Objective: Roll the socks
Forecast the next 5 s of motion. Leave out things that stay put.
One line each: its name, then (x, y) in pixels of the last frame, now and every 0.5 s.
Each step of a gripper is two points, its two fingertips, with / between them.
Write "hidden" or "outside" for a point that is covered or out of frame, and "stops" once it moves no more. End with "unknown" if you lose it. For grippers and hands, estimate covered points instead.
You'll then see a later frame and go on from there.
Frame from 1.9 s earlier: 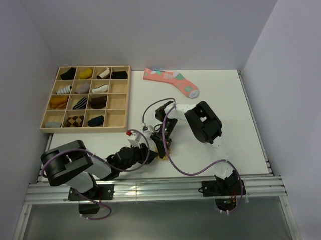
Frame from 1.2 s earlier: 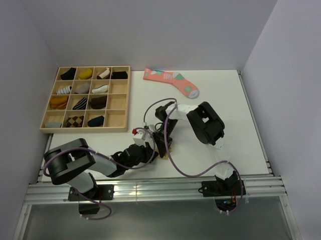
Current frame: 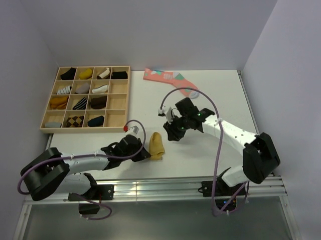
mustard yellow sock: (156, 146) (156, 149) (157, 150) (158, 151) (158, 151) (157, 150) (158, 152) (158, 152) (159, 152) stops
robot's left gripper: (150, 155)/(150, 155) (150, 158)/(150, 158) (152, 160)/(152, 160) (152, 160)/(152, 160) (152, 160)/(152, 160) (151, 160)/(152, 159) (145, 156)/(147, 155) (146, 158)/(148, 157) (150, 157)/(155, 157) (154, 156)/(157, 156) (157, 156)/(157, 156)
robot's right gripper: (168, 140)/(170, 136) (163, 157)/(163, 151) (160, 168)/(159, 162) (158, 167)/(157, 162) (157, 164)/(156, 162) (154, 158)/(154, 158) (157, 160)/(157, 160) (157, 157)/(157, 157) (158, 156)/(158, 156) (159, 157)/(159, 156) (160, 157)/(161, 156)

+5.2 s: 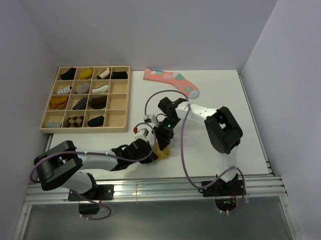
robot's left gripper: (157, 157)/(157, 157) (148, 157)/(148, 157) (149, 159)/(149, 159) (152, 160)/(152, 160) (154, 159)/(154, 159) (154, 159)/(154, 159) (154, 158)/(154, 158) (152, 161)/(153, 160) (150, 158)/(154, 157) (151, 159)/(155, 160) (152, 159)/(156, 160)
robot's right gripper: (161, 150)/(162, 146) (170, 141)/(172, 136) (164, 157)/(164, 150) (158, 165)/(157, 159) (158, 164)/(156, 158) (158, 163)/(157, 159) (158, 159)/(158, 158) (162, 160)/(162, 160) stops

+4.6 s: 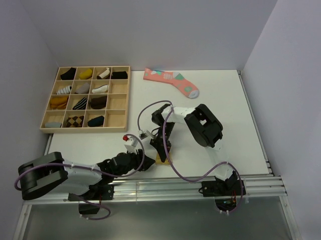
robot's left gripper: (150, 159)/(155, 160) (154, 159)/(158, 160) (157, 158)/(161, 160) (160, 159)/(160, 159) (158, 157)/(158, 157) (150, 159)/(150, 159) (156, 159)/(156, 159) (159, 161)/(159, 161) (162, 161)/(162, 161) stops
robot's right gripper: (163, 161)/(163, 161) (163, 161)/(163, 161) (163, 161)/(163, 161) (163, 161)/(163, 161) (162, 155)/(164, 150) (169, 142)/(171, 137) (176, 143)/(178, 137) (172, 157)/(172, 151) (167, 165)/(166, 160) (167, 167)/(166, 163) (167, 164)/(165, 159)

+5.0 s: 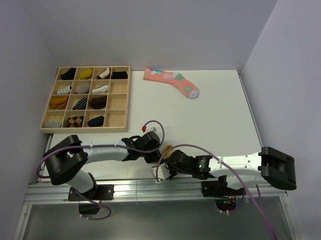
mustard yellow sock: (167, 155) (167, 155) (167, 155) (167, 155) (168, 155) (168, 155) (171, 155) (172, 155) (174, 155) (175, 155) (177, 155)
robot's left gripper: (163, 160)/(163, 160) (163, 161)/(163, 161) (163, 162)/(163, 162) (161, 160)/(162, 160) (158, 160)/(160, 159) (156, 155)/(160, 155) (160, 156)/(165, 159) (165, 158)/(169, 162) (166, 157)/(170, 161) (169, 159)/(171, 160) (173, 160)/(173, 160)
robot's right gripper: (167, 164)/(165, 159) (168, 165)/(166, 161) (167, 164)/(167, 164) (166, 160)/(166, 160) (166, 158)/(166, 158) (167, 159)/(167, 159) (169, 160)/(169, 160) (169, 160)/(169, 160) (170, 160)/(170, 160) (171, 159)/(171, 159) (170, 155)/(170, 153)

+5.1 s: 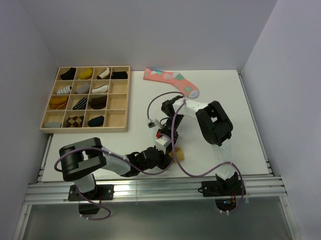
mustard yellow sock: (177, 155) (177, 155) (177, 155) (176, 155) (176, 154) (178, 155) (182, 156) (184, 155) (187, 154) (187, 155) (180, 153)
robot's left gripper: (174, 160)/(174, 160) (175, 160)/(175, 160) (175, 160)/(175, 160) (175, 160)/(175, 160) (173, 160)/(173, 160) (176, 160)/(176, 160) (181, 159)/(181, 159) (184, 157)/(184, 157) (185, 160)/(185, 160) (185, 162)/(185, 162) (178, 159)/(178, 159)
robot's right gripper: (168, 152)/(169, 150) (174, 142)/(176, 139) (178, 149)/(180, 145) (177, 151)/(177, 151) (171, 146)/(171, 146) (170, 147)/(170, 147) (171, 148)/(172, 146) (172, 145)/(175, 142) (174, 136)/(176, 133) (176, 123)/(179, 120) (186, 128)/(188, 125)

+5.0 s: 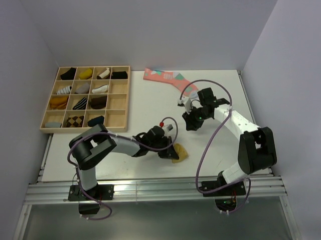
mustard yellow sock: (180, 153) (176, 151) (176, 151) (176, 151) (175, 151) (173, 151) (172, 151) (173, 150) stops
robot's left gripper: (177, 158)/(177, 158) (173, 156)/(173, 156) (173, 156)/(173, 156) (173, 157)/(173, 157) (173, 157)/(173, 157) (169, 155)/(169, 155) (163, 153)/(166, 152) (159, 149)/(163, 148) (163, 148)/(168, 150) (165, 148)/(170, 151) (169, 144)/(174, 147)
robot's right gripper: (186, 129)/(188, 126) (188, 151)/(188, 145) (182, 163)/(180, 156) (178, 162)/(176, 155) (177, 159)/(175, 153) (173, 156)/(173, 154) (174, 154)/(174, 153) stops

